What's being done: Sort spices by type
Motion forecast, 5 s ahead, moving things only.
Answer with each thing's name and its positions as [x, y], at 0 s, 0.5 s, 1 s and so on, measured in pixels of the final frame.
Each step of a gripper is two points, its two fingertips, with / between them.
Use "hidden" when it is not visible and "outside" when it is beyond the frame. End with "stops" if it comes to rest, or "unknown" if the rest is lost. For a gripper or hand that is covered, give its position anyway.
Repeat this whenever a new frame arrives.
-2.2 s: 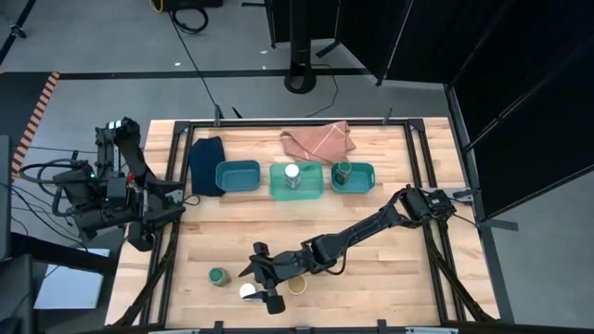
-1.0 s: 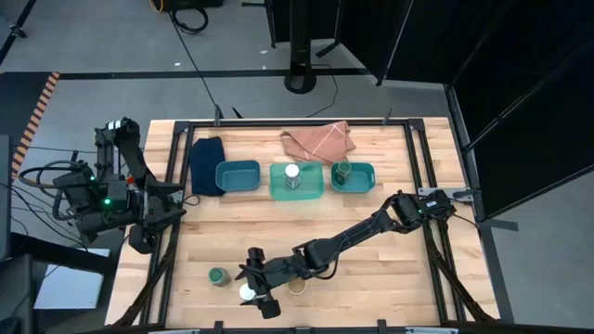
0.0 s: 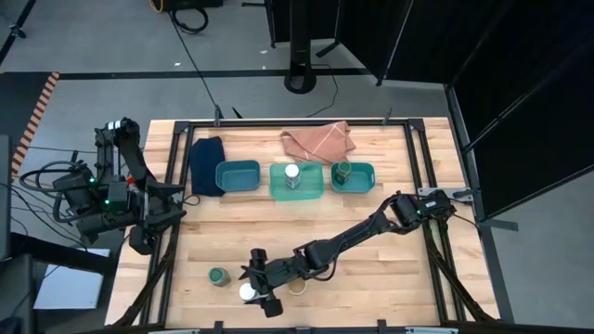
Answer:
white-capped spice bottle: [249, 291] [249, 291] [249, 291] [248, 289] [247, 283] [245, 264] [242, 246] [246, 213] [258, 179] [291, 151] [338, 135]
robot's right gripper: [245, 304]/[240, 280] [244, 309]/[241, 286] [243, 306]/[240, 286] [240, 300]/[239, 283] [238, 293]/[238, 279] [235, 281]/[237, 266] [229, 257]/[233, 242] [234, 216]/[240, 202] [244, 178]/[253, 165] [280, 150]/[290, 136] [335, 140]/[347, 127]

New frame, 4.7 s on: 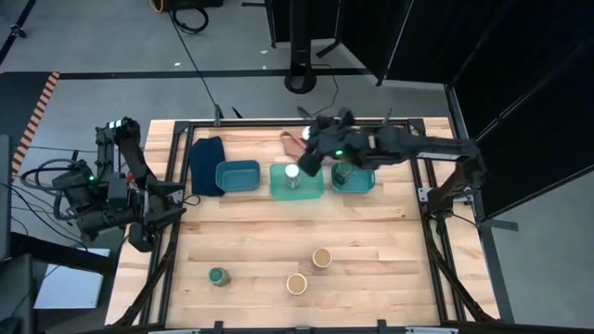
white-capped spice bottle: [309, 139] [358, 174] [395, 245] [409, 269] [409, 269] hidden hidden [403, 270] [387, 266] [360, 242] [344, 211]
robot's left gripper: [185, 186]/[185, 209] [185, 183]/[185, 206] [185, 183]/[185, 206] [187, 179]/[189, 202] [187, 179]/[189, 202] [187, 179]/[189, 202] [187, 179]/[189, 202] [187, 179]/[190, 202] [187, 180]/[190, 203] [188, 176]/[192, 199] [190, 172]/[196, 194]
robot's right gripper: [302, 139]/[312, 127] [342, 154]/[352, 144] [342, 184]/[348, 174] [398, 254]/[405, 246] [406, 271]/[417, 266] [402, 263]/[421, 256] [394, 263]/[412, 257] [397, 263]/[408, 260] [379, 258]/[390, 255] [352, 230]/[362, 227] [332, 194]/[342, 189]

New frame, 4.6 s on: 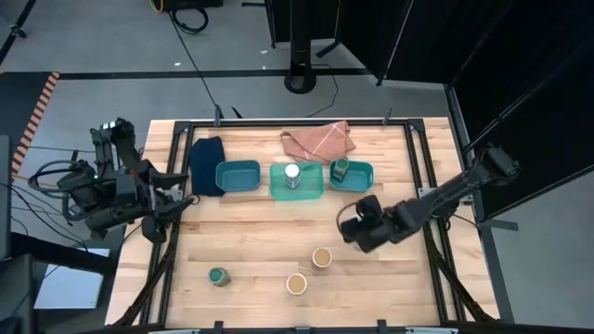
white-capped spice bottle: [355, 237] [341, 205] [328, 172] [321, 167] [315, 168] [311, 170] [307, 172] [304, 175] stops
robot's left gripper: [189, 175]/[193, 198] [191, 171]/[197, 193] [192, 166]/[201, 186] [193, 161]/[203, 181] [194, 157]/[205, 176] stops
robot's right gripper: [347, 224]/[357, 220] [328, 187]/[338, 181] [317, 164]/[328, 156] [313, 163]/[323, 156] [305, 167]/[311, 157] [306, 163]/[312, 153] [297, 167]/[304, 158] [295, 174]/[302, 166] stops

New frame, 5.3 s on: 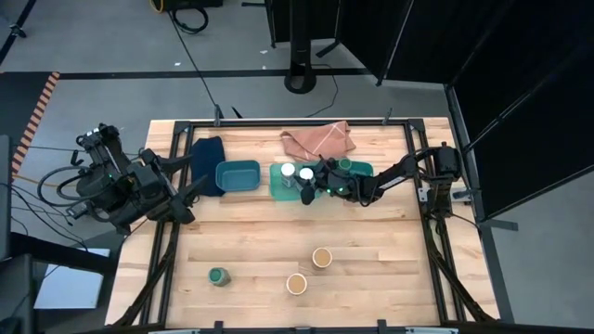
robot's right gripper: [294, 177]/[302, 167] [293, 175]/[303, 164] [300, 160]/[310, 145] [324, 203]/[326, 182] [314, 241]/[318, 219] [309, 252]/[314, 233] [313, 253]/[319, 235] [316, 259]/[322, 240] [311, 260]/[315, 241] [309, 267]/[311, 246] [312, 275]/[311, 255]

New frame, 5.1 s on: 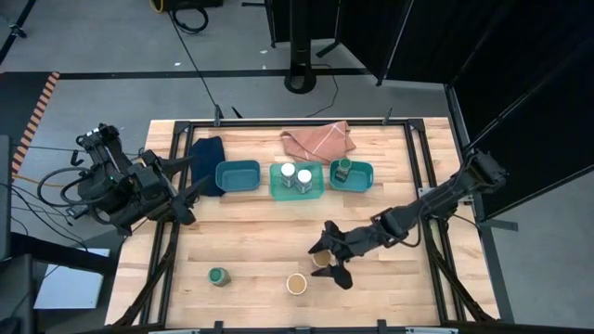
robot's right gripper: [311, 275]/[308, 253] [319, 266]/[318, 244] [329, 246]/[330, 222] [359, 227]/[366, 208] [346, 227]/[354, 207] [332, 251]/[335, 228] [319, 266]/[321, 243] stops

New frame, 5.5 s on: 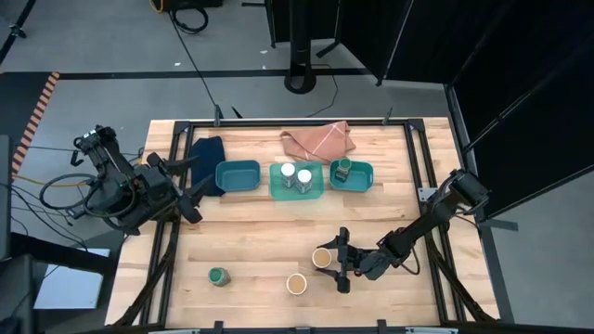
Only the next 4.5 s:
cup of tan spice: [321, 259] [320, 256] [314, 250] [301, 238] [283, 219] [273, 190] [258, 179] [242, 174] [226, 168] [226, 166]
robot's right gripper: [315, 270]/[317, 249] [313, 268]/[315, 247] [311, 262]/[314, 244] [297, 247]/[301, 230] [275, 228]/[280, 209] [264, 196]/[269, 178] [242, 184]/[247, 166] [238, 170]/[244, 154] [218, 176]/[223, 159] [219, 173]/[224, 157]

